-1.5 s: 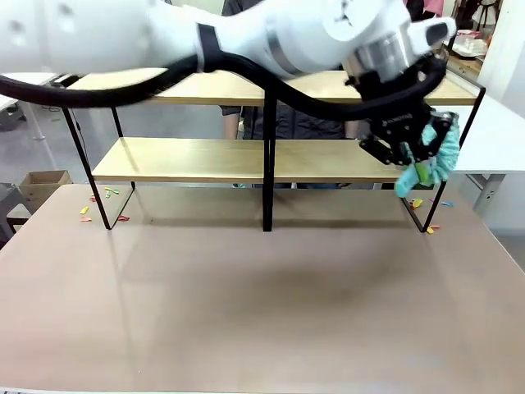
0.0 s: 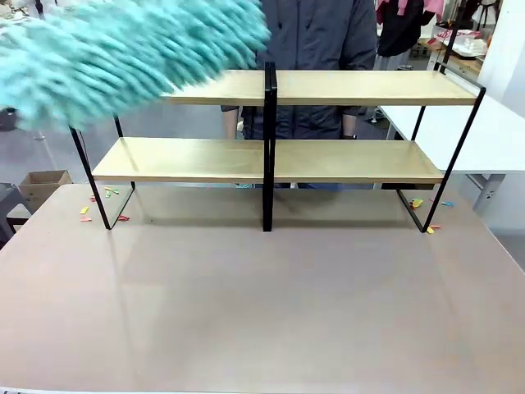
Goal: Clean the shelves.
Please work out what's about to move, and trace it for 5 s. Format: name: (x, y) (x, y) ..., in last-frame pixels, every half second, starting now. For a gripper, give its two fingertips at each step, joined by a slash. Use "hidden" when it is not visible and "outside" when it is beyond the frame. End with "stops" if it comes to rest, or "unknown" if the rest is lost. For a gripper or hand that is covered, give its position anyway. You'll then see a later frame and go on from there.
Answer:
turquoise microfiber duster: (70, 74) (8, 16) hidden hidden hidden (30, 154) (49, 314) (70, 309) (98, 307) (118, 299) (137, 292)
robot's left gripper: outside outside outside outside outside outside outside outside (25, 329)/(28, 329) (60, 298)/(67, 297) (38, 271)/(45, 266)
robot's right gripper: outside outside outside outside outside (488, 147)/(482, 140) (427, 245)/(408, 215) (452, 274)/(430, 242) (443, 272)/(421, 241) stops

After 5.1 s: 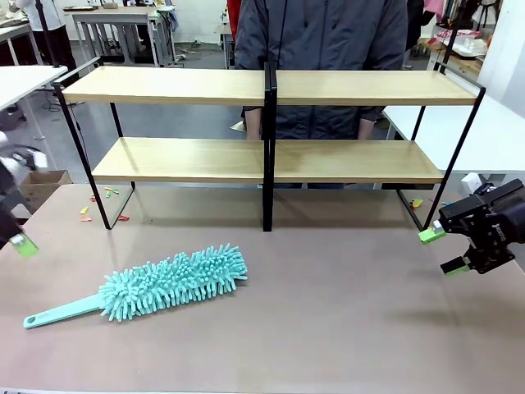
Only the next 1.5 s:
robot's left gripper: (26, 259)/(30, 254) outside/(6, 216) outside outside/(3, 168)
robot's right gripper: (444, 272)/(422, 241) (467, 232)/(452, 190) (514, 165)/outside (505, 175)/(512, 112)

